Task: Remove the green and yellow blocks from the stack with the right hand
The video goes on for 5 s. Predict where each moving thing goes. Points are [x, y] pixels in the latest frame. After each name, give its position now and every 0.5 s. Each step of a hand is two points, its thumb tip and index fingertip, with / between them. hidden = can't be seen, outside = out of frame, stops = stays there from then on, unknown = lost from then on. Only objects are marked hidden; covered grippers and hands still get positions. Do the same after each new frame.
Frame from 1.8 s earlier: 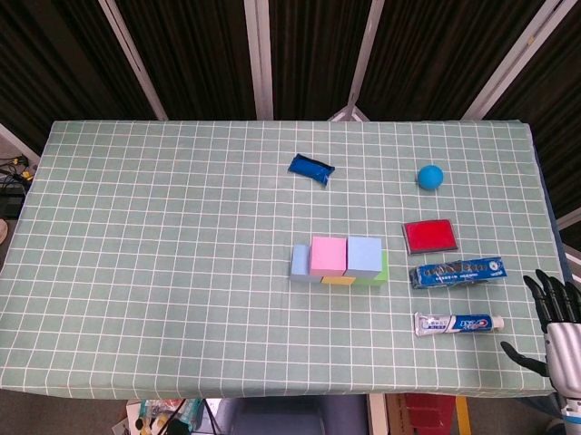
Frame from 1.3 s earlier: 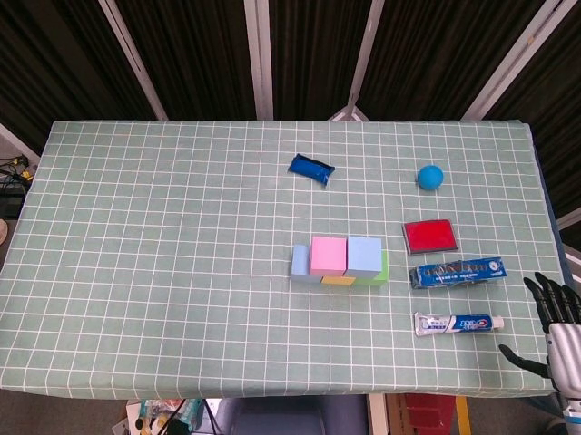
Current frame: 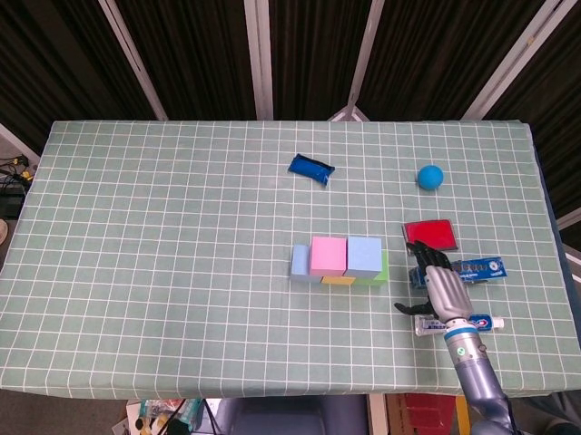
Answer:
green block: [371, 268] [371, 268] [371, 268] [375, 260] [389, 231] [395, 199] [419, 186] [443, 199] [443, 203] [439, 204] [443, 209]
light blue block: [363, 256] [363, 256] [363, 256] [362, 252] [360, 234] [366, 205] [369, 193] stops
right robot hand: [396, 304]/[408, 245] [375, 295]/[385, 237] [367, 286]/[379, 238] [369, 276]/[383, 238] [384, 247]/[392, 212] [393, 216]/[400, 180] [416, 203]/[428, 167] [440, 216]/[451, 181] [440, 226]/[451, 178] [436, 242]/[445, 180] [427, 288]/[431, 222]

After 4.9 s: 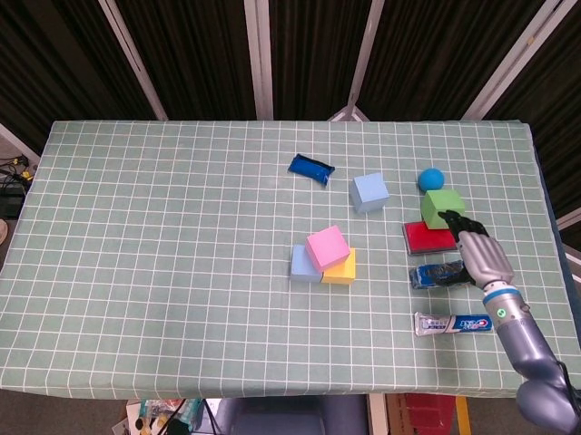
yellow block: [339, 266] [339, 266] [339, 266] [339, 266] [339, 265] [339, 265] [338, 265] [350, 255] [392, 232] [417, 244] [397, 307]
pink block: [327, 248] [327, 248] [327, 248] [327, 248] [327, 248] [327, 248] [325, 248] [325, 239] [327, 216] [331, 200] [336, 207]
right robot hand: [436, 281]/[439, 214] [394, 318]/[399, 255] [371, 308]/[378, 247] [357, 294]/[369, 236] [349, 284]/[365, 229] [343, 280]/[356, 233] [338, 280]/[349, 241] [350, 270]/[361, 237] [391, 249]/[407, 215] [416, 263]/[432, 226] [400, 326]/[408, 287]

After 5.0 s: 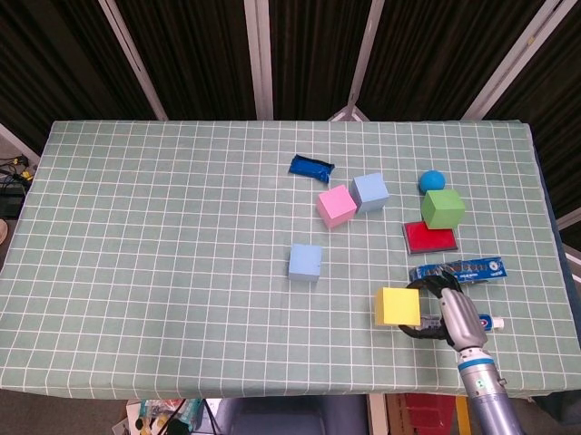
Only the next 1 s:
right robot hand: [400, 326]/[408, 287] [395, 333]/[399, 295] [395, 328]/[408, 266]

